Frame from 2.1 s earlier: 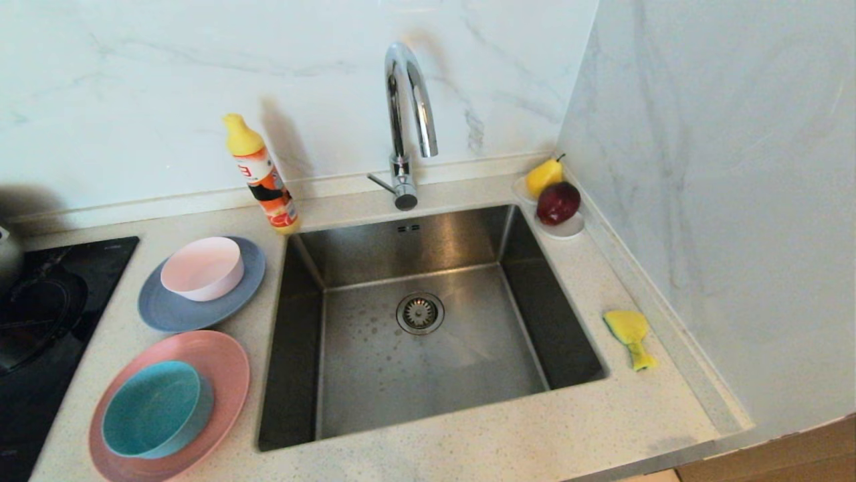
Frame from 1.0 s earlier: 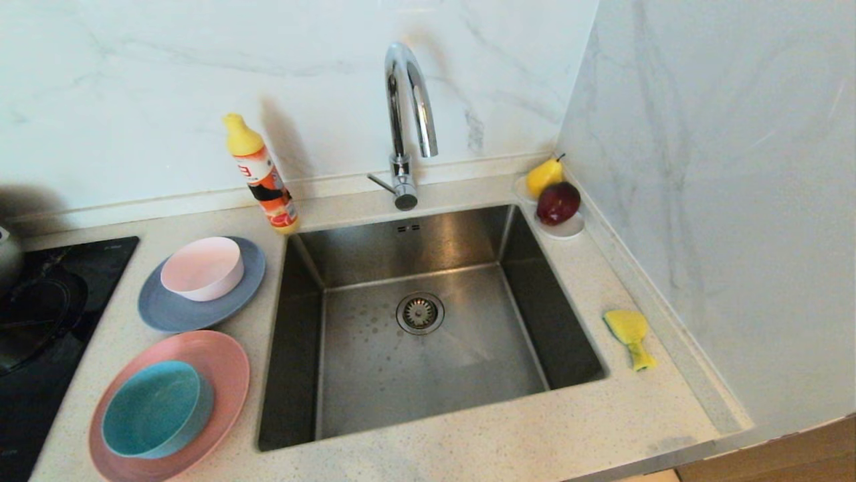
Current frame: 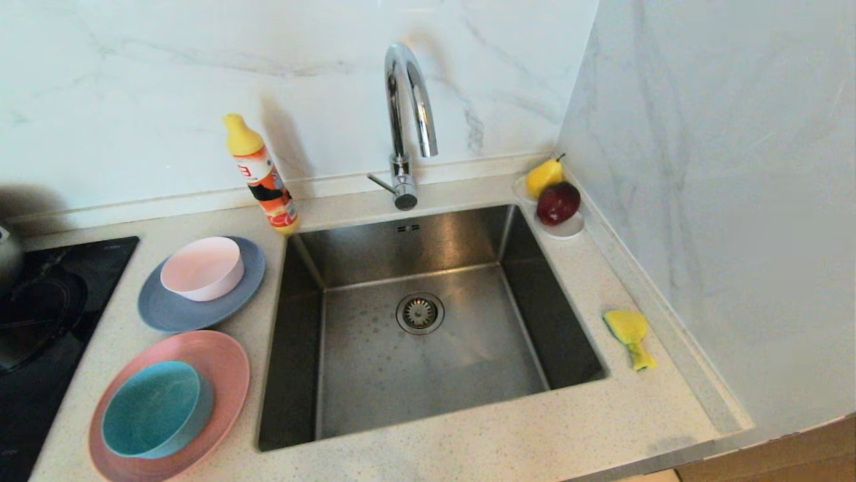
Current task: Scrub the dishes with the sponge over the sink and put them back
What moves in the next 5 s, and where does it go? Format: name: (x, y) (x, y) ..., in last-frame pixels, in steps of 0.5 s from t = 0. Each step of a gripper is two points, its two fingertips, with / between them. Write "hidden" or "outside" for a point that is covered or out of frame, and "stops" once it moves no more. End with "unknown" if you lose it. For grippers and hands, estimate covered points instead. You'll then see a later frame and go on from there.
robot's left gripper: outside (113, 254)/(114, 254) (197, 266)/(216, 263) (197, 253)/(246, 244) (196, 235)/(254, 219) (224, 223)/(280, 206) (235, 209)/(291, 194) (239, 201)/(293, 186) (244, 195)/(296, 180) (244, 192)/(297, 178) (242, 187)/(296, 173)

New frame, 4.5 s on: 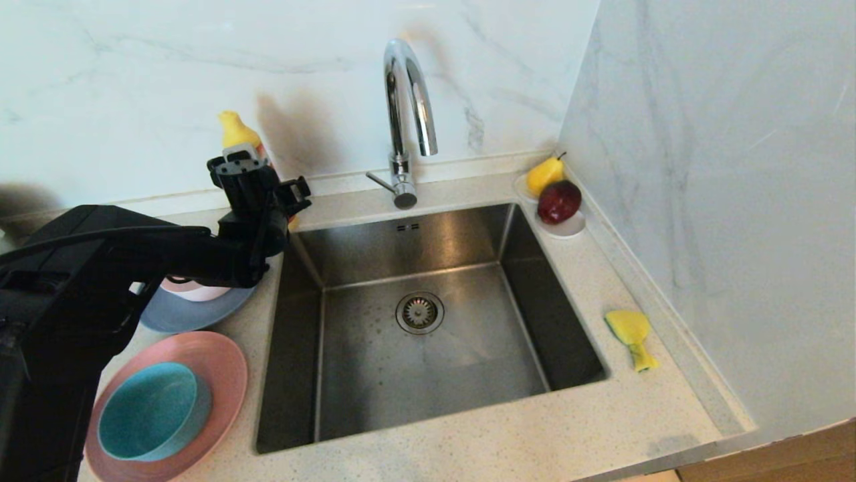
orange and yellow dish soap bottle: (263, 178) (263, 177) (262, 176) (261, 171) (258, 165) (216, 113) (163, 55) (173, 47) (182, 39) (218, 7) (277, 4)
robot's left gripper: (244, 193)/(297, 179) (242, 186)/(295, 172) (246, 192)/(299, 179) (262, 191)/(288, 184) (252, 181)/(278, 174) (216, 139)/(246, 129) (165, 84)/(205, 77) (170, 53)/(219, 53) (212, 58)/(259, 67) (241, 19)/(292, 37) outside/(345, 17)

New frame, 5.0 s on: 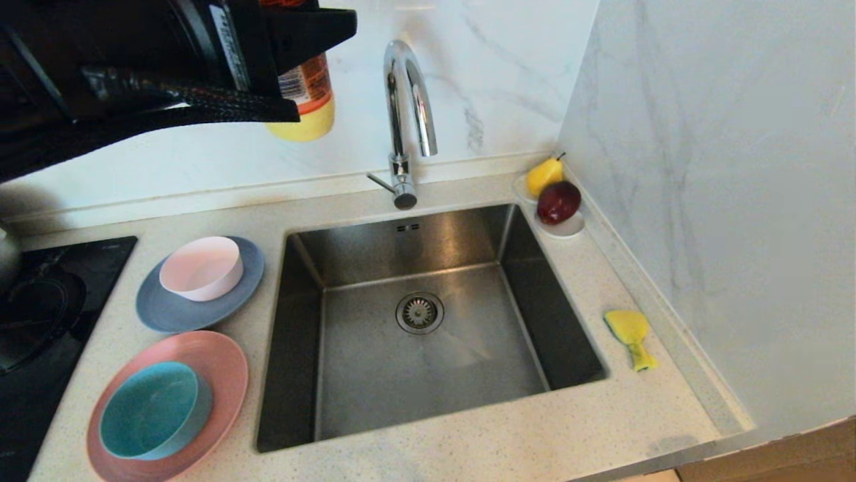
orange and yellow dish soap bottle: (277, 4) (372, 41) (468, 78) (552, 128) (583, 217) (588, 269) (582, 294) (575, 298) (569, 303) stops
robot's left gripper: outside/(345, 17) (378, 7)/(428, 30) (483, 63)/(529, 89) (509, 155)/(546, 184) (529, 226)/(557, 259) (529, 266)/(548, 299) (527, 277)/(539, 310) (528, 284)/(535, 315) (522, 288)/(528, 317) (527, 279)/(530, 305) (524, 267)/(524, 292)

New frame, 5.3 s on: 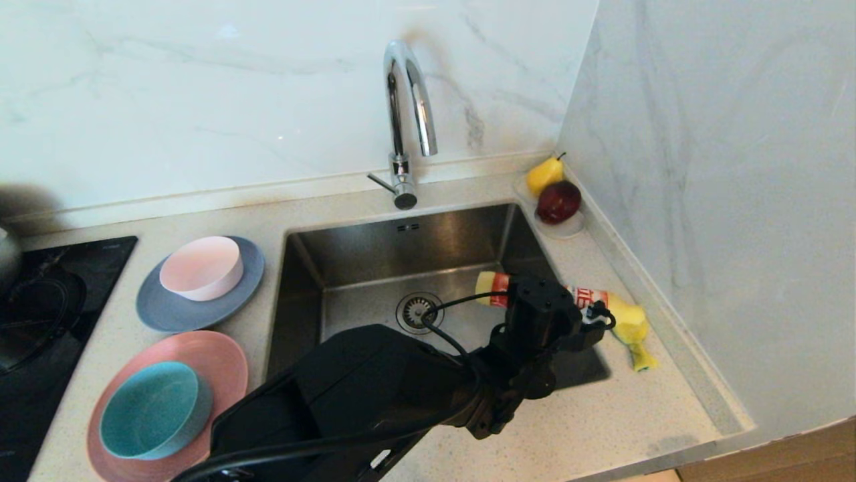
orange and yellow dish soap bottle: (559, 299) (557, 295) (555, 292) (554, 295) (554, 293) (553, 291) (552, 294) (550, 297) (551, 292) (551, 293) (557, 262)
robot's left gripper: (524, 268)/(522, 292) (523, 258)/(520, 281) (525, 258)/(520, 281) (525, 262)/(519, 284) (525, 259)/(520, 280) (525, 255)/(520, 277) (524, 265)/(519, 286) (521, 269)/(516, 290) (521, 257)/(517, 278) (522, 259)/(517, 280) (521, 233)/(520, 256)

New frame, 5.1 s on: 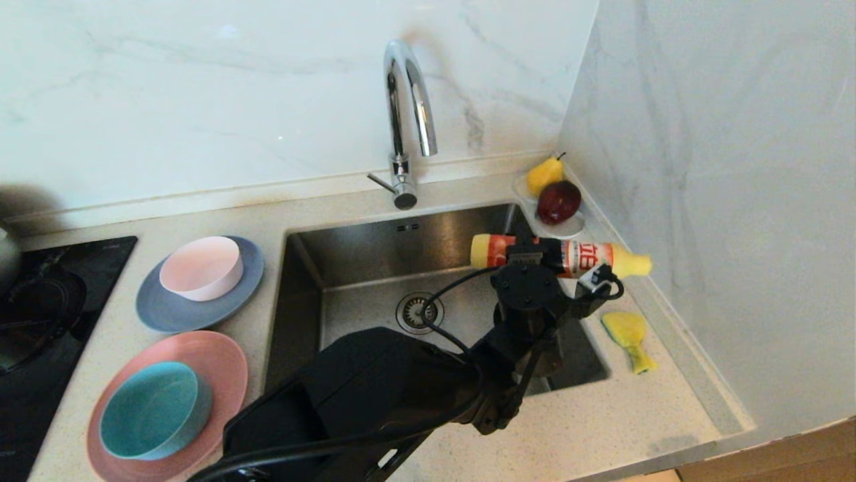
orange and yellow dish soap bottle: (558, 257) (567, 195) (576, 133) (542, 80) (425, 45) (307, 11) (203, 4) (157, 32) (177, 85) (216, 124) (257, 155)
robot's left gripper: (520, 225)/(520, 248) (515, 176)/(525, 201) (508, 135)/(530, 161) (503, 69)/(539, 93) outside outside outside (151, 66)/(193, 57) (182, 121)/(218, 113) (215, 150)/(247, 144) (247, 181)/(275, 177)

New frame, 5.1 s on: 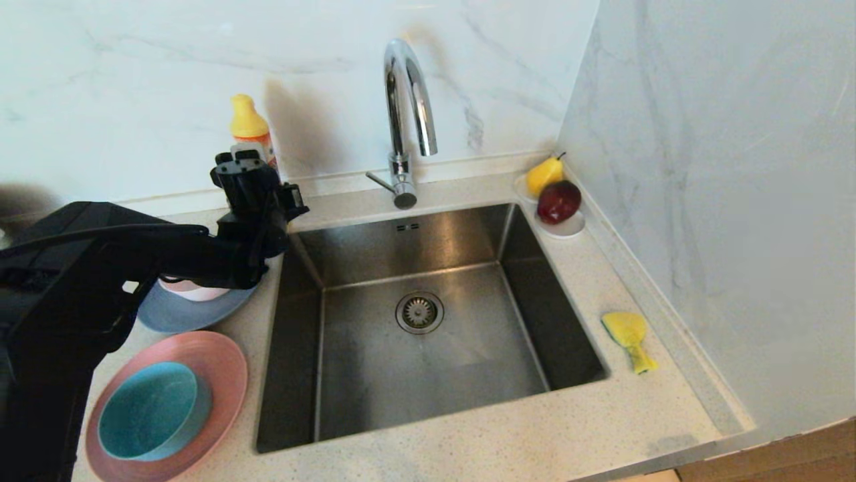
orange and yellow dish soap bottle: (267, 163) (266, 165) (264, 166) (262, 171) (261, 176) (261, 176) (257, 170) (257, 171) (257, 177) stops
robot's left gripper: (252, 187)/(279, 183) (252, 185)/(279, 180) (249, 187)/(275, 180) (249, 190)/(274, 181) (248, 193)/(273, 183) (249, 194)/(273, 185) (244, 187)/(269, 177) (245, 189)/(270, 179) (241, 197)/(276, 183) (228, 184)/(275, 165) (182, 137)/(244, 114)

